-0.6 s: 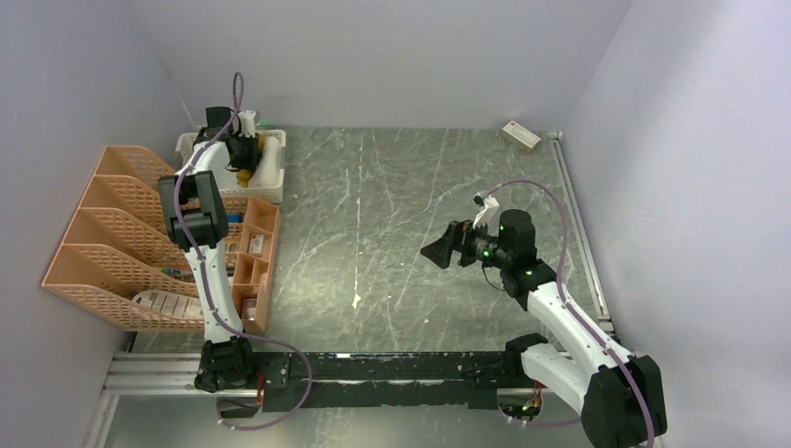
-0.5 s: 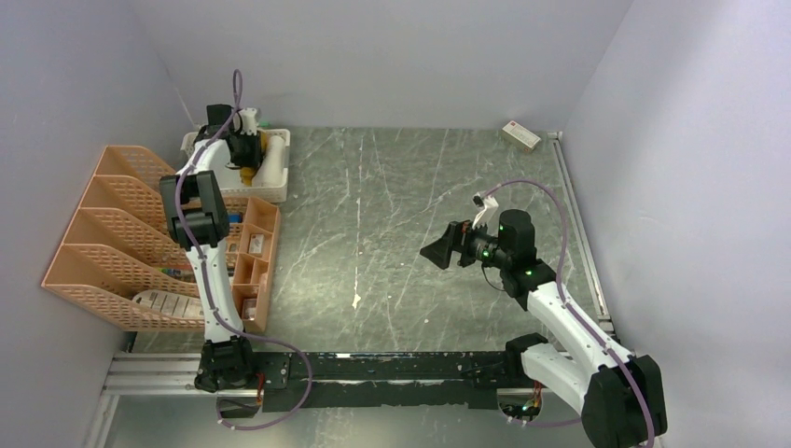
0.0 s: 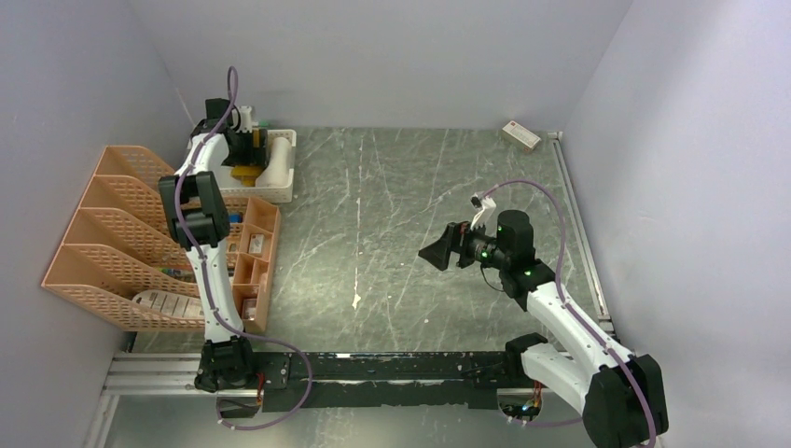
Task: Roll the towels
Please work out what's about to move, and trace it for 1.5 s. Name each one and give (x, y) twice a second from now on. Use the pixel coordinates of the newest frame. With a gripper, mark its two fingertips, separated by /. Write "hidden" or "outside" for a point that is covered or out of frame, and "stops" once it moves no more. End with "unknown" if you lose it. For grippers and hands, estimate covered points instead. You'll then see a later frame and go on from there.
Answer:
robot's left gripper: (241, 165)/(269, 166) (218, 116)/(251, 116) (282, 160)/(314, 169) (285, 177)/(317, 187)
robot's right gripper: (420, 252)/(442, 244) (420, 250)/(444, 244) (431, 222)/(459, 226) (456, 209)/(489, 218)

